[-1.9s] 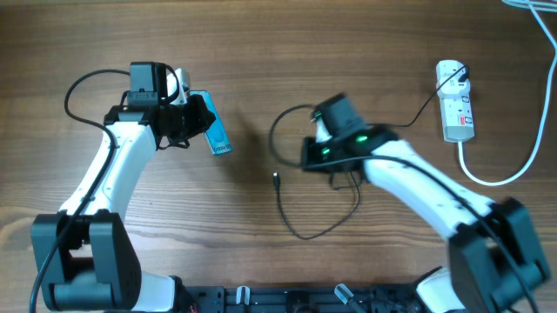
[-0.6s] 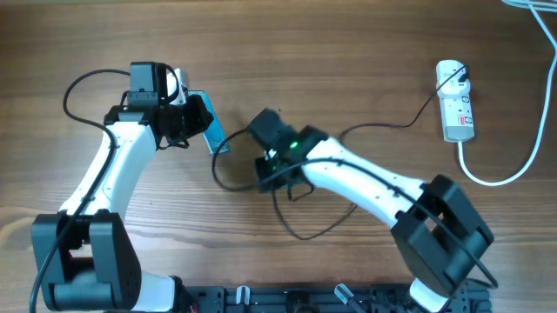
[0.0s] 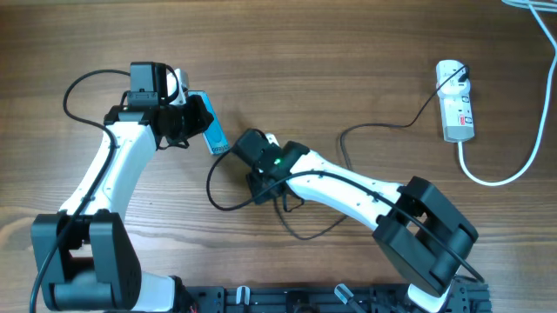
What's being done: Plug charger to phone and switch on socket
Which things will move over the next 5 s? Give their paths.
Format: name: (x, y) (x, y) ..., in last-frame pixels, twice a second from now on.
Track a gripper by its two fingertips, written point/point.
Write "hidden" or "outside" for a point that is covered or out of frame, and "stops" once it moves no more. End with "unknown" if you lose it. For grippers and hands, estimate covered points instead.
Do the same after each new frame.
phone with turquoise screen: (208, 123) (208, 123) (207, 123) (207, 123) (207, 123) (207, 123) (207, 123) (207, 123) (206, 118) (202, 108) (199, 101)
black charging cable: (352, 169) (352, 169) (352, 169) (369, 163) (368, 163) (368, 163) (368, 163) (368, 163) (358, 160) (346, 159) (335, 156)
robot's left gripper: (210, 118)/(210, 118) (210, 118)/(210, 118) (209, 118)/(210, 118) (209, 118)/(209, 118) (209, 118)/(209, 118) (209, 118)/(209, 118) (209, 118)/(209, 118) (209, 118)/(209, 118) (217, 114)/(217, 114) (227, 113)/(228, 113) (204, 94)/(204, 94)
robot's right gripper: (259, 189)/(283, 180) (264, 190)/(281, 183) (267, 204)/(287, 192) (314, 189)/(337, 180) (295, 190)/(334, 184) (310, 186)/(320, 185) (304, 183)/(316, 182) (310, 182)/(310, 182) (288, 178)/(289, 178) (244, 189)/(245, 189) (233, 177)/(233, 177)

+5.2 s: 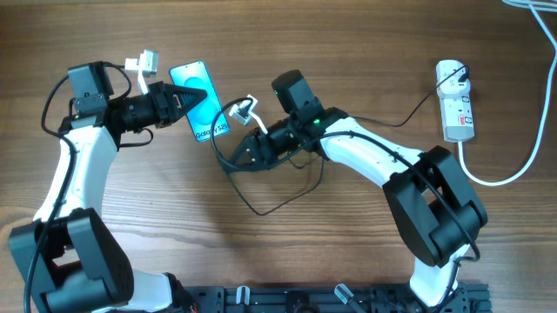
phone with turquoise screen: (199, 101) (198, 102) (198, 103) (200, 103) (202, 103) (201, 103) (201, 99) (202, 96) (213, 105) stops
robot's left gripper: (205, 94)/(205, 94) (204, 95)/(204, 95) (202, 96)/(202, 95) (204, 96)/(204, 96) (207, 97)/(207, 97) (207, 97)/(207, 97) (204, 89)/(204, 89) (209, 90)/(209, 90) (219, 99)/(219, 99) stops
robot's right gripper: (225, 169)/(225, 169) (218, 158)/(218, 158) (221, 158)/(221, 157) (219, 157)/(219, 157) (220, 156)/(220, 156) (221, 154)/(221, 154) (220, 144)/(220, 144) (218, 136)/(222, 135) (230, 153)/(242, 152) (220, 166)/(226, 164) (221, 162)/(221, 162)

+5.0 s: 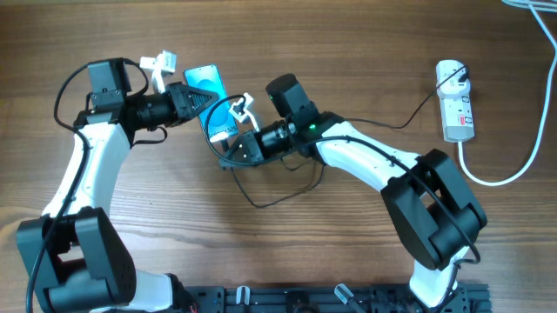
phone with turquoise screen: (211, 103) (208, 96) (207, 91) (215, 100) (222, 108) (225, 108) (228, 109) (226, 109) (226, 109) (233, 102) (262, 112)
black charging cable: (332, 152) (332, 150) (332, 147) (333, 151) (334, 155) (335, 157) (335, 159) (335, 159) (335, 159) (337, 156) (344, 158)
robot's left gripper: (217, 97)/(217, 97) (215, 90)/(215, 90) (214, 87)/(214, 86) (214, 85)/(214, 85) (229, 101)/(229, 101) (232, 102)/(232, 102) (234, 102)/(234, 102) (233, 102)/(233, 102) (233, 102)/(233, 101) (230, 103)/(234, 97) (211, 102)/(231, 93)
robot's right gripper: (221, 162)/(221, 162) (219, 155)/(219, 155) (218, 151)/(218, 151) (218, 148)/(219, 148) (232, 132)/(244, 127) (236, 136)/(239, 130) (232, 125)/(233, 126) (230, 136)/(231, 138) (230, 137)/(230, 137) (236, 129)/(236, 130) (259, 134)/(260, 134)

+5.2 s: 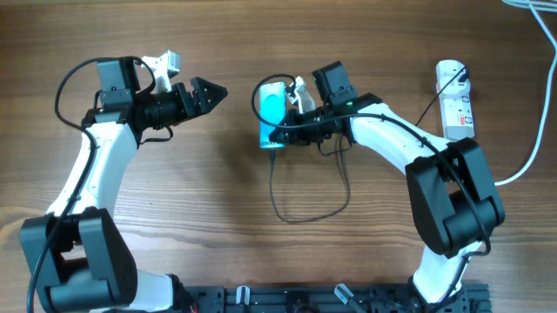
phone with turquoise screen: (273, 116) (280, 123) (277, 129) stops
robot's left gripper: (201, 102)/(225, 92) (191, 103)/(219, 92) (191, 103)/(219, 92) stops
robot's right gripper: (271, 138)/(272, 138) (279, 145)/(280, 145) (278, 149)/(283, 150) (279, 148)/(286, 149) (282, 145)/(292, 146) (268, 140)/(298, 142) (271, 142)/(299, 144) (280, 164)/(277, 153) (298, 190)/(294, 173) (346, 164)/(377, 156) (397, 100)/(448, 110)

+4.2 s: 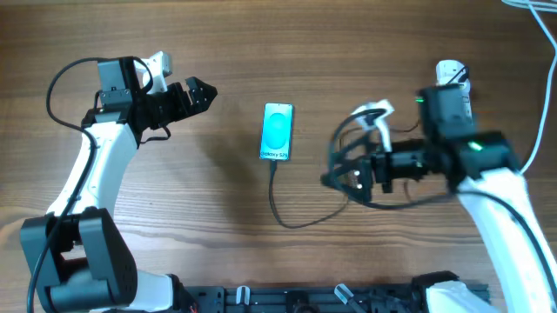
robot's right gripper: (322, 180)/(331, 159) (357, 147)/(394, 146) (405, 100)/(454, 113) (437, 111)/(482, 130) (452, 111)/(487, 138) (491, 95)/(518, 130) (474, 100)/(498, 132) (472, 94)/(495, 125) (470, 96)/(493, 127) (468, 97)/(490, 129) (467, 98)/(489, 130)

